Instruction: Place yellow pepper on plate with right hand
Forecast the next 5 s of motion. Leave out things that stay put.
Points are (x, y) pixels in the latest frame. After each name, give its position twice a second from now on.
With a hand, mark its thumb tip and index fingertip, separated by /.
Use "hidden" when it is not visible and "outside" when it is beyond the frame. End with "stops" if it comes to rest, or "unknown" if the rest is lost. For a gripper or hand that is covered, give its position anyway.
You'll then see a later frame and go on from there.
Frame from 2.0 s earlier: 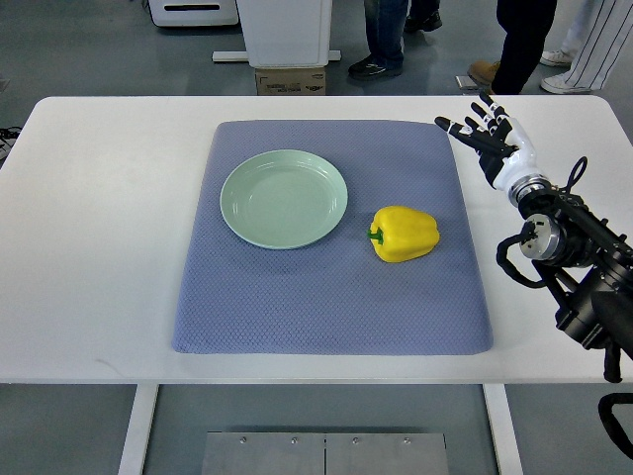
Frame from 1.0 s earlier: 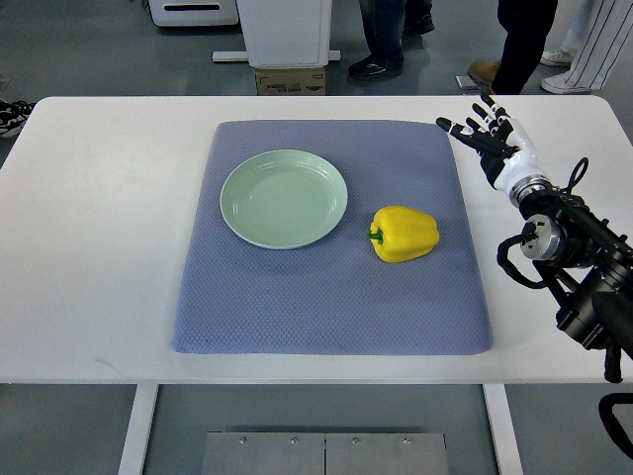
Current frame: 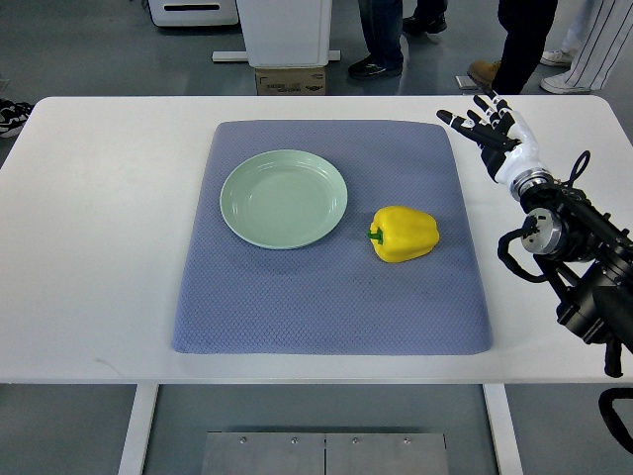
yellow bell pepper: (404, 234) (404, 234) (404, 234) (404, 234) (404, 234) (404, 234) (404, 234) (404, 234) (404, 234) (397, 218) (378, 173)
right robot hand: (438, 113)/(484, 88) (439, 108)/(484, 82) (435, 104)/(480, 77) (425, 111)/(467, 66) (415, 142)/(444, 70) (402, 198)/(408, 115) (397, 244)/(385, 155) (397, 259)/(382, 173) (397, 264)/(379, 192) (392, 245)/(376, 188) (370, 199)/(363, 141)

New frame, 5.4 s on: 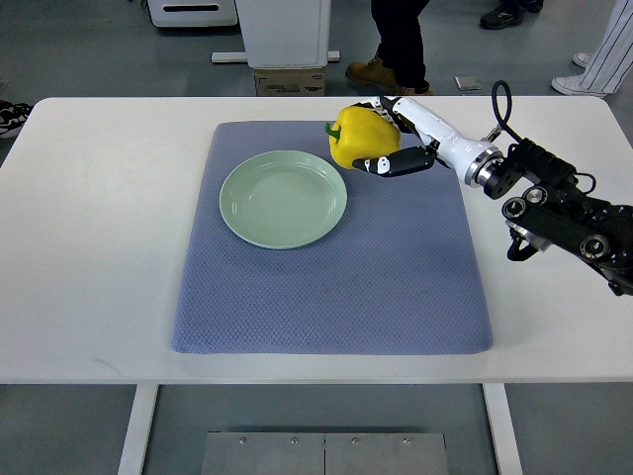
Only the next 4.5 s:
yellow bell pepper: (363, 138) (304, 144) (280, 174) (290, 196) (299, 201) (305, 204) stops
right robot hand: (353, 163)/(353, 105) (293, 170)/(293, 112) (271, 199)/(266, 143) (282, 220)/(274, 166) (288, 230)/(278, 158) (308, 221)/(305, 140) (348, 180)/(366, 110) (389, 139)/(428, 79) (423, 117)/(472, 74) (440, 117)/(490, 89)

